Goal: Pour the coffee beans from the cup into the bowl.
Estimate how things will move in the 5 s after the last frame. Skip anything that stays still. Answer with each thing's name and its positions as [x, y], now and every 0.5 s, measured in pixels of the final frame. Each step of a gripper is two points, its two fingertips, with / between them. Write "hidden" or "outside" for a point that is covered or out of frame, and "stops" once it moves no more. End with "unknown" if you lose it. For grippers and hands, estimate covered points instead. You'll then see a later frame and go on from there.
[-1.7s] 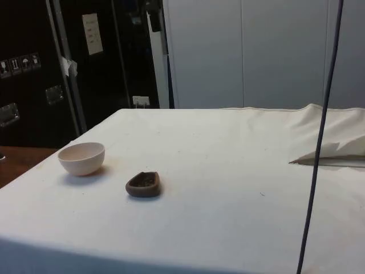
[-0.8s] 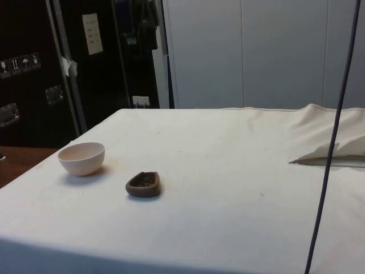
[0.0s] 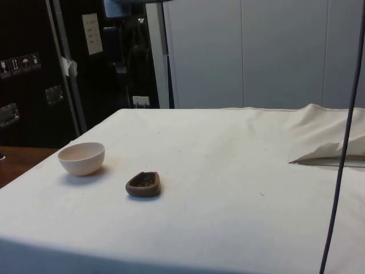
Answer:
black robot gripper: [129, 94]/[144, 75] [126, 113]/[141, 92] [122, 132]/[139, 109] [121, 154]/[137, 128] [124, 177]/[139, 149] [127, 191]/[142, 161] [128, 200]/[143, 171] [129, 203]/[144, 174] [129, 204]/[144, 176] [130, 206]/[145, 178] [132, 206]/[147, 178]

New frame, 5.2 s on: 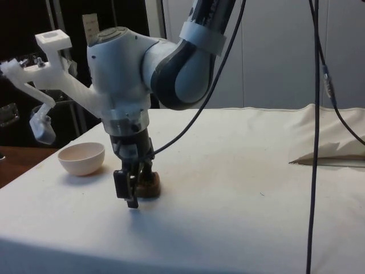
small brown cup: [143, 184] [143, 184] [143, 184] [143, 184] [143, 184] [145, 183] [139, 173] [131, 161] [121, 149] [107, 140] [93, 130]
black robot gripper: [133, 206]/[148, 178] [133, 205]/[148, 178] [132, 204]/[147, 176] [132, 203]/[147, 176] [135, 201]/[145, 182] [139, 196]/[142, 187] [132, 185]/[135, 178] [124, 173]/[126, 166] [114, 161]/[117, 155] [99, 151]/[102, 145] [83, 141]/[87, 136]

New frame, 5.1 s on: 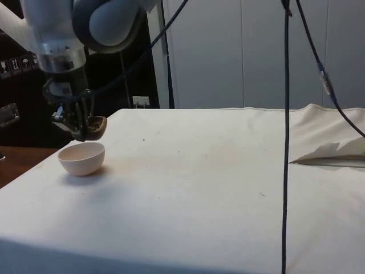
small brown cup: [90, 128] [77, 127] [70, 127] [69, 128] [69, 128] [69, 129] [68, 131] [68, 136] [69, 136] [71, 133] [74, 130]
black robot gripper: [80, 139]/[84, 134] [66, 139]/[70, 133] [58, 138]/[63, 132] [56, 138]/[62, 132] [56, 138]/[62, 132] [56, 137]/[62, 132] [56, 138]/[62, 134] [58, 141]/[63, 137] [60, 139]/[65, 136] [62, 135]/[67, 132] [65, 130]/[70, 128]

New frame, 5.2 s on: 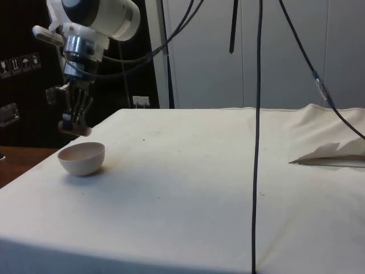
small brown cup: [75, 128] [73, 130] [70, 131] [66, 129] [62, 126] [62, 124] [62, 120] [63, 116] [63, 111] [61, 106] [59, 102]
black robot gripper: [66, 128]/[71, 126] [65, 129]/[70, 127] [63, 128]/[67, 127] [58, 123]/[63, 122] [53, 118]/[58, 118] [53, 115]/[58, 115] [54, 109]/[59, 109] [55, 103]/[60, 104] [55, 97]/[60, 98] [54, 90]/[59, 92] [53, 84]/[58, 86]

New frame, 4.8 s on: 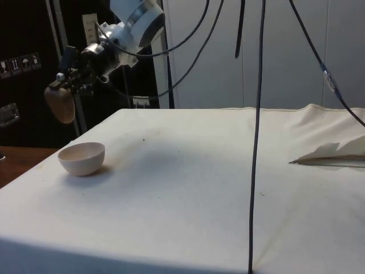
small brown cup: [60, 104] [59, 99] [58, 92] [57, 86] [56, 79] [56, 74] [56, 71] [63, 79] [75, 87] [92, 95] [106, 102]
black robot gripper: [53, 86]/[58, 88] [52, 79]/[58, 82] [52, 72]/[58, 75] [53, 64]/[58, 69] [53, 57]/[58, 62] [54, 51]/[59, 57] [54, 49]/[59, 54] [59, 56]/[64, 61] [71, 65]/[75, 69] [88, 75]/[91, 79] [102, 84]/[105, 87]

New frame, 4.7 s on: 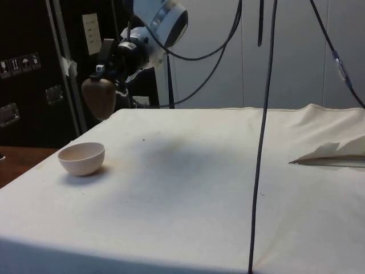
small brown cup: [99, 98] [110, 105] [120, 112] [126, 117] [131, 120] [136, 122] [139, 124] [142, 125] [143, 125] [145, 127] [146, 129]
black robot gripper: [95, 78]/[98, 82] [106, 87]/[109, 90] [116, 96]/[119, 98] [122, 103]/[125, 105] [127, 108]/[130, 110] [132, 112]/[134, 113] [135, 115]/[137, 116] [137, 118]/[140, 118] [137, 120]/[141, 120] [139, 123]/[142, 123] [140, 127]/[144, 125]

